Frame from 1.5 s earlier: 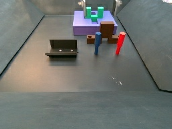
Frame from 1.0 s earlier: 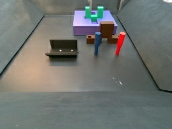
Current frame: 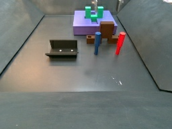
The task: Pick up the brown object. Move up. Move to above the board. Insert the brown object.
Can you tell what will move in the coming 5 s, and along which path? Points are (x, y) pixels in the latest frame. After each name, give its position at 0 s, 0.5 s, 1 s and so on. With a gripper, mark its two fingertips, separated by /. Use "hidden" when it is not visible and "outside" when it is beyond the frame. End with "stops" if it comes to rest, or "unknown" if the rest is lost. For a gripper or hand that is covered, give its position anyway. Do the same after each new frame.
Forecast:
brown T-shaped block with holes: (106, 34) (106, 34) (106, 34) (106, 34) (105, 33) (105, 32) (106, 33) (105, 30) hidden hidden hidden
gripper: (95, 10)/(115, 10) (96, 20)/(114, 19) (97, 25)/(115, 24) (97, 30)/(114, 29) (101, 30)/(109, 30) (101, 29)/(108, 29) (101, 29)/(109, 29) (100, 26)/(108, 26) (102, 9)/(111, 8) outside outside

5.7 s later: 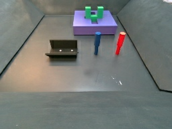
brown T-shaped block with holes: hidden hidden hidden hidden hidden hidden (95, 3) (95, 7) (95, 12) (95, 12) (94, 14)
gripper: outside outside outside outside outside outside outside outside/(95, 0) (94, 4)/(95, 7) (94, 5)/(95, 7) (92, 6)/(92, 8)

